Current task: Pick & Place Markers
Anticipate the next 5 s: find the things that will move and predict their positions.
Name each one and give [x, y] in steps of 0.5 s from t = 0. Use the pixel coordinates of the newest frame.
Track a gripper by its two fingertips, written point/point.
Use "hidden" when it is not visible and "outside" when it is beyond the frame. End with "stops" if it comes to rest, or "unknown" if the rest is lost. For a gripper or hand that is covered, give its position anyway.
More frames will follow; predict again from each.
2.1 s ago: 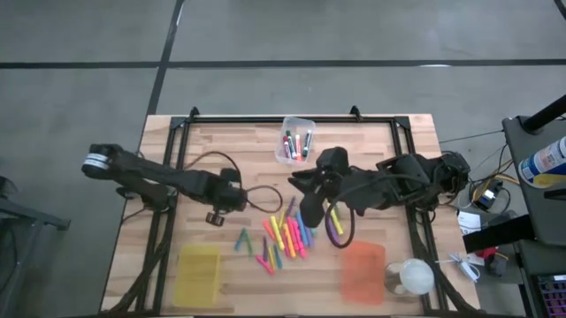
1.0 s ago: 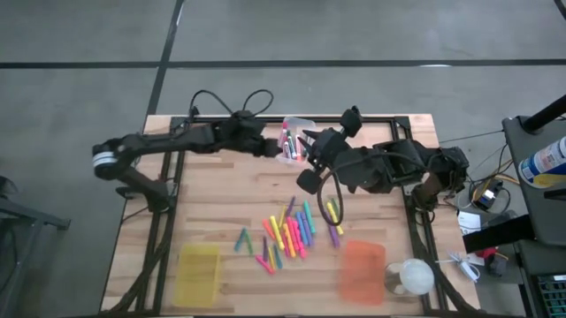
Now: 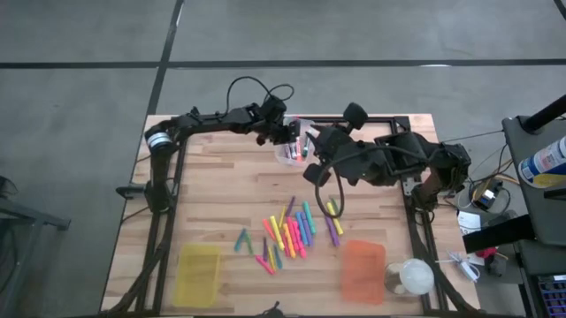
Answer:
robot's left gripper: [291, 140]/[294, 139] [288, 143]/[295, 141] [290, 131]/[296, 130] [268, 122]/[272, 124] [239, 127]/[241, 131] [233, 132]/[235, 135] [224, 131]/[225, 135] [217, 130]/[217, 134] stops
robot's right gripper: [307, 132]/[311, 126] [309, 128]/[312, 123] [317, 131]/[320, 126] [317, 142]/[321, 138] [315, 168]/[320, 165] [299, 202]/[306, 198] [308, 209]/[314, 207] [312, 218]/[319, 216] [289, 221]/[294, 219] [286, 208]/[290, 206] [310, 212]/[316, 210]

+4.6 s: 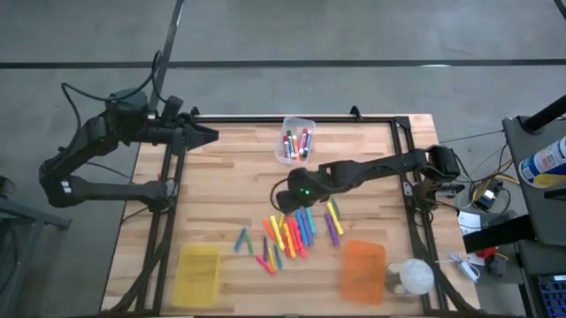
purple highlighter: [332, 230] [332, 230] [332, 230] [332, 230] [332, 230] [333, 230] [332, 234] [327, 241] [336, 256] [356, 271] [363, 272]
robot's left gripper: [217, 133]/[218, 136] [216, 133]/[216, 137] [216, 133]/[216, 137] [216, 133]/[216, 137] [216, 133]/[216, 136] [216, 133]/[216, 136] [216, 132]/[216, 135] [222, 132]/[223, 136] [228, 138]/[228, 142] [227, 144]/[226, 148] [227, 144]/[226, 148]
robot's right gripper: [287, 208]/[291, 206] [312, 212]/[318, 210] [320, 223]/[329, 221] [321, 224]/[329, 222] [318, 224]/[324, 222] [326, 224]/[332, 222] [327, 226]/[330, 225] [311, 222]/[314, 221] [328, 251]/[331, 250] [361, 260]/[365, 260] [361, 262]/[365, 262]

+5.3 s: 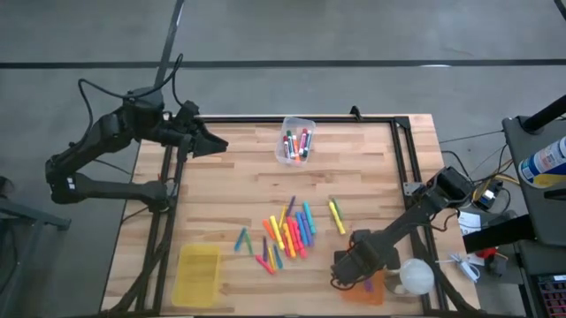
robot's right gripper: [363, 266]/[370, 266] [345, 259]/[354, 258] [328, 231]/[335, 229] [332, 218]/[338, 215] [333, 224]/[343, 221] [335, 228]/[342, 225] [327, 225]/[330, 224] [332, 240]/[336, 239] [357, 275]/[361, 274] [361, 275]/[364, 275] [360, 278]/[368, 278]

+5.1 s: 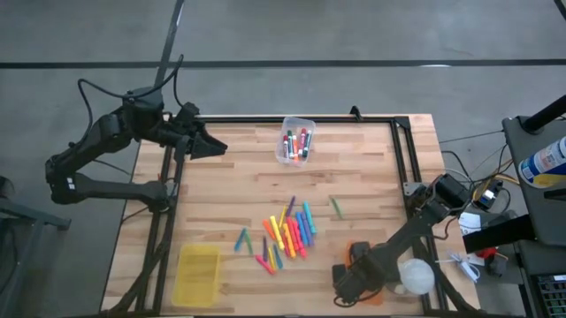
teal highlighter: [310, 218] [310, 218] [310, 218] [310, 218] [310, 218] [310, 216] [328, 223] [356, 265] [361, 278] [355, 278] [356, 278]
robot's right gripper: [359, 279]/[368, 278] [329, 268]/[339, 266] [310, 231]/[318, 229] [297, 203]/[304, 201] [301, 208]/[308, 206] [305, 208]/[307, 207] [324, 212]/[327, 211] [353, 251]/[357, 251] [360, 262]/[365, 262] [352, 259]/[363, 258] [318, 237]/[326, 235]

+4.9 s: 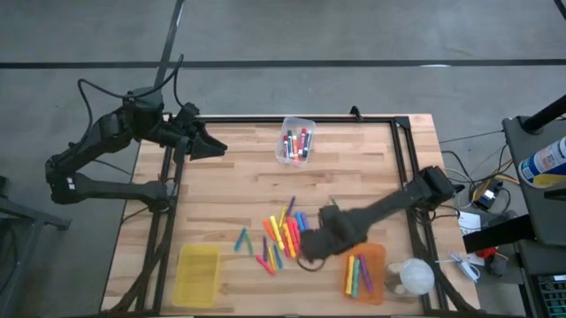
purple highlighter: [307, 230] [307, 230] [307, 230] [307, 230] [309, 229] [329, 244] hidden [363, 276] stops
robot's right gripper: [324, 239]/[332, 238] [303, 219]/[310, 217] [303, 217]/[309, 215] [303, 226]/[308, 224] [306, 227]/[309, 226] [323, 233]/[326, 233] [356, 262]/[360, 262] [358, 264]/[363, 263] [358, 271]/[365, 271] [334, 259]/[344, 258] [301, 232]/[309, 230]

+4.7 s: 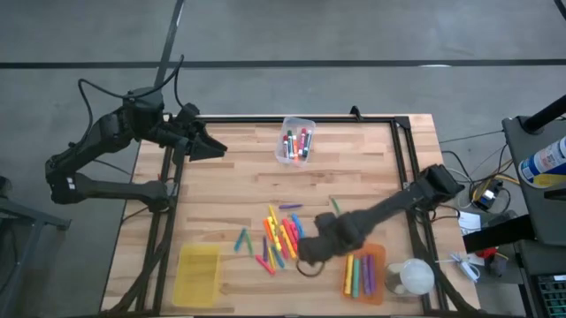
blue highlighter: [300, 230] [300, 230] [300, 230] [300, 230] [306, 227] [325, 239] [350, 263] [363, 277] stops
robot's right gripper: [318, 250]/[327, 248] [292, 223]/[299, 222] [290, 218]/[297, 215] [293, 220]/[300, 217] [298, 218]/[300, 217] [316, 219]/[319, 218] [344, 243]/[349, 243] [359, 261]/[363, 261] [359, 263]/[366, 263] [353, 266]/[362, 265] [333, 253]/[341, 252]

